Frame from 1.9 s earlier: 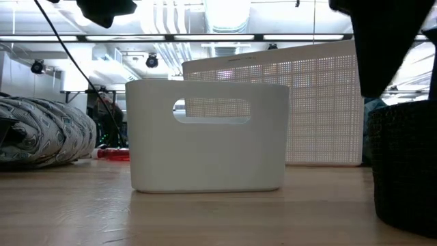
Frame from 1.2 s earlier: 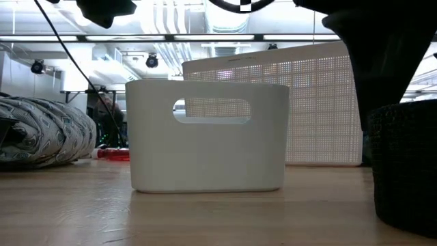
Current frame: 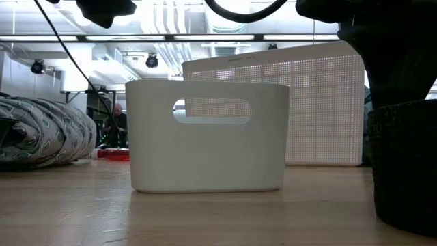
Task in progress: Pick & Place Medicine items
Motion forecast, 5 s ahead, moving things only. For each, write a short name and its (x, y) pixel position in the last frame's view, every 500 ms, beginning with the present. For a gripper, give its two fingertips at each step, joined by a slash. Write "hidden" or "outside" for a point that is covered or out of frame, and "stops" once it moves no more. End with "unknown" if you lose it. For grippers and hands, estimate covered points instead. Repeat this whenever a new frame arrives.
pink bandage roll: hidden hidden (348, 29) (263, 6) (185, 0) (98, 9) (52, 60) (57, 140) (51, 161) stops
robot's left gripper: (133, 8)/outside (133, 8)/outside (132, 10)/outside (130, 20)/outside (129, 23)/(92, 3) (129, 23)/(92, 3) (127, 29)/(90, 11) (126, 31)/(89, 14) stops
robot's right gripper: (389, 148)/outside (393, 148)/outside (337, 32)/(362, 56) outside outside outside outside/(91, 70) outside/(107, 133) outside/(127, 151) outside/(128, 124) outside

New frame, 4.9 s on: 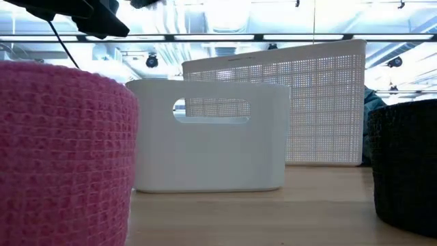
robot's left gripper: (126, 31)/(89, 14) (126, 31)/(89, 14) (126, 31)/(89, 14) (126, 31)/(89, 14) (125, 34)/(88, 19) (124, 35)/(87, 20) (124, 35)/(87, 20) (121, 38)/(88, 13) outside outside outside

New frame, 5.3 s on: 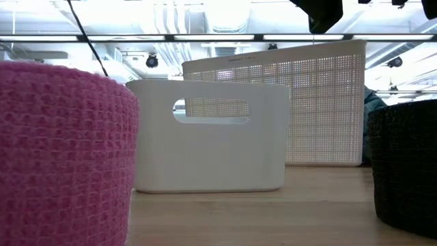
pink bandage roll: (49, 163) (60, 164) (66, 165) (63, 164) (63, 164) (63, 164) (64, 165) (63, 164) (65, 164) (68, 164) (55, 133)
robot's left gripper: outside (112, 73)/outside (120, 96)/outside (122, 89)/outside (124, 82)/(6, 34) (112, 96)/outside (110, 118)/outside (112, 132)/outside (115, 128)/(19, 111) (113, 127)/(26, 112) (111, 105)/(26, 77)

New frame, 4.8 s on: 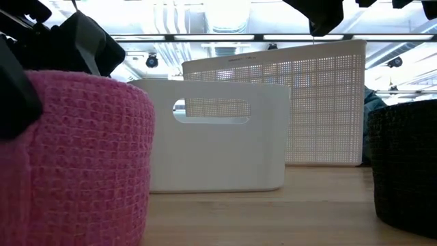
pink bandage roll: (69, 164) (34, 87) (0, 10) hidden hidden hidden hidden hidden hidden hidden hidden
robot's left gripper: (113, 127)/(28, 111) (97, 53)/(20, 1) outside outside outside outside outside outside outside (5, 45)/outside (150, 48)/(140, 30)

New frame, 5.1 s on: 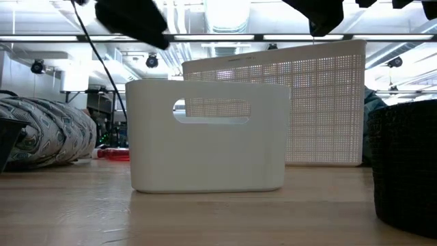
robot's left gripper: (166, 44)/(162, 28) (180, 67)/(180, 47) (158, 31)/(139, 1) (135, 28)/outside (134, 31)/(112, 1) (134, 31)/(111, 1) (134, 31)/(112, 1) (134, 31)/(112, 1) (134, 32)/(111, 3) (132, 37)/(109, 9) (131, 39)/(108, 13)
robot's right gripper: outside outside outside outside outside outside outside/(268, 1) outside/(251, 6) outside/(300, 22) outside/(420, 34) outside

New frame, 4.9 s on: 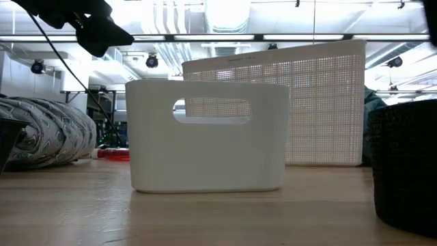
black bandage roll: (418, 167) (418, 167) (418, 167) (418, 167) (418, 167) (415, 168) (409, 162) hidden hidden hidden hidden
robot's right gripper: outside (404, 82)/(432, 103) (404, 138)/(436, 142) outside (420, 185)/outside (427, 182)/outside (418, 174)/(431, 171) (366, 68)/(381, 94) outside outside outside

